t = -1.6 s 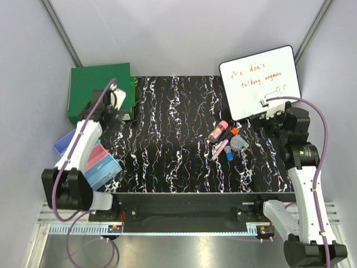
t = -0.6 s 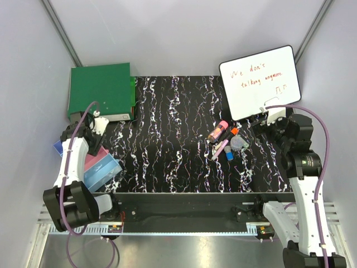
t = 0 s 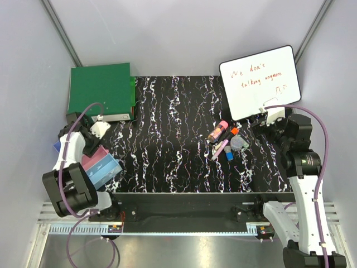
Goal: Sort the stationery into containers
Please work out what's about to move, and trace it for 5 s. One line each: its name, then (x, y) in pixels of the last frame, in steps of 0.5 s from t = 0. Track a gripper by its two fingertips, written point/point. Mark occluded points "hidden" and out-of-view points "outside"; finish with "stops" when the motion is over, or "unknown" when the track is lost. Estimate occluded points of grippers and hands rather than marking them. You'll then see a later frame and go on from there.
four-compartment blue and pink organizer: (88, 159) (95, 157) (102, 155) (114, 152) (136, 147) (156, 141) (173, 132) (180, 125) (179, 120) (178, 117) (178, 117)
robot's left gripper: (84, 149)/(92, 155) (91, 154)/(91, 155) (95, 153)/(95, 154) (121, 149)/(121, 149) (144, 147)/(144, 148) (164, 139)/(164, 139) (176, 133)/(175, 133) (179, 125)/(179, 125) (176, 119)/(176, 119) (184, 112)/(177, 119) (185, 111)/(178, 119)
robot's right gripper: (256, 130)/(277, 120) (256, 130)/(277, 120) (255, 129)/(276, 120) (255, 129)/(276, 120) (255, 129)/(277, 120) (255, 131)/(277, 121) (255, 132)/(276, 123) (254, 135)/(275, 125) stops

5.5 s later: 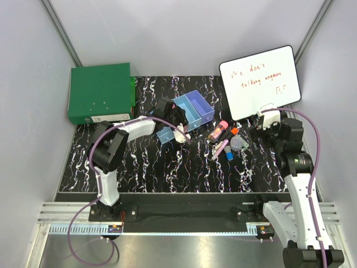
four-compartment blue and pink organizer: (180, 116) (182, 116) (182, 116) (182, 116) (182, 116) (182, 115) (180, 114) (177, 109) (174, 106) stops
robot's left gripper: (185, 112)/(181, 116) (183, 115)/(183, 115) (186, 114)/(186, 114) (180, 127)/(182, 131) (175, 131)/(176, 132) (173, 137)/(173, 137) (168, 136)/(168, 136) (158, 132)/(158, 132) (154, 125)/(154, 126) (149, 105)/(158, 119) (135, 103)/(148, 115)
robot's right gripper: (254, 135)/(274, 126) (254, 135)/(274, 126) (254, 135)/(275, 126) (255, 133)/(275, 125) (255, 134)/(275, 125) (254, 135)/(274, 126) (254, 134)/(275, 125) (254, 133)/(275, 124) (248, 135)/(266, 124) (226, 133)/(235, 118) (212, 110)/(214, 93)

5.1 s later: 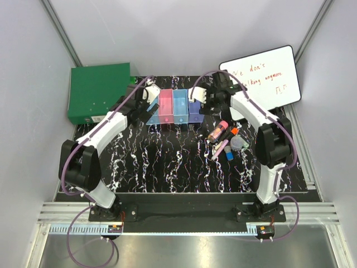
four-compartment blue and pink organizer: (173, 106) (173, 106) (173, 106) (172, 108) (175, 109) (179, 109) (183, 110) stops
robot's left gripper: (131, 103)/(146, 115) (130, 104)/(145, 114) (129, 102)/(144, 113) (128, 103)/(143, 113) (129, 103)/(144, 114) (130, 103)/(145, 114) (130, 102)/(145, 114) (129, 102)/(144, 113) (127, 109)/(141, 122) (126, 112)/(140, 127) (127, 112)/(140, 127)
robot's right gripper: (208, 112)/(209, 94) (197, 116)/(195, 101) (192, 119)/(191, 116) (192, 119)/(191, 116) (195, 122)/(195, 120) (198, 123)/(198, 121) (202, 128)/(204, 119) (203, 120)/(206, 109) (222, 133)/(229, 115) (233, 143)/(241, 128) (234, 148)/(241, 135)

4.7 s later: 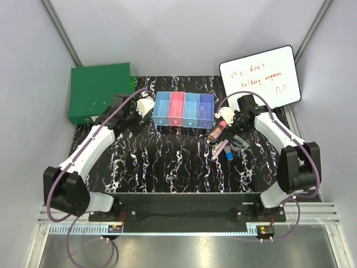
clear round jar of paper clips: (237, 143) (237, 143) (237, 143) hidden hidden hidden hidden (206, 106) stops
blue and grey glue stick: (229, 153) (229, 153) (229, 154) (230, 153) (238, 152) (247, 152) (253, 152) hidden (269, 157) (273, 158) (278, 161)
robot's right gripper: (234, 145)/(242, 131) (233, 149)/(240, 135) (234, 149)/(239, 139) (235, 145)/(240, 136) (230, 113)/(236, 103) (214, 103)/(219, 94) (209, 103)/(214, 93) (205, 106)/(210, 96) (203, 110)/(210, 98) (214, 97)/(225, 83) (242, 127)/(258, 120)

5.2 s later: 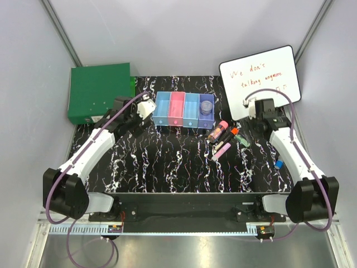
blue and grey glue stick: (279, 162) (285, 165) (288, 167) (287, 167) (282, 163) (275, 159) (265, 155) (254, 151) stops
robot's right gripper: (249, 138)/(265, 131) (267, 144)/(285, 141) (290, 163)/(307, 156) (291, 182)/(305, 175) (293, 174)/(305, 168) (280, 166)/(289, 158) (272, 162)/(280, 154) (268, 149)/(277, 143) (249, 147)/(257, 144) (246, 159)/(255, 156) (247, 156)/(255, 154)

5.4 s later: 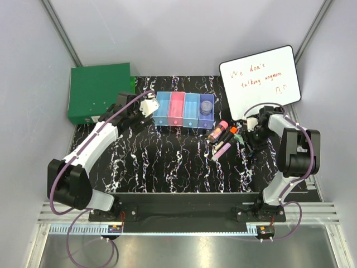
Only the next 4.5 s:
blue and grey glue stick: (252, 150) (255, 147) (256, 145) (257, 144) hidden hidden hidden hidden hidden hidden
robot's left gripper: (130, 109)/(141, 125) (130, 109)/(141, 125) (130, 109)/(141, 124) (130, 108)/(141, 124) (130, 108)/(141, 124) (130, 108)/(141, 124) (130, 109)/(141, 124) (152, 107)/(162, 123) (188, 100)/(199, 113) (202, 104)/(212, 114)
robot's right gripper: (246, 156)/(253, 154) (250, 154)/(257, 152) (252, 153)/(260, 150) (253, 152)/(260, 150) (256, 148)/(262, 147) (263, 141)/(268, 139) (264, 136)/(269, 132) (250, 126)/(253, 122) (233, 123)/(236, 118) (225, 119)/(227, 114)

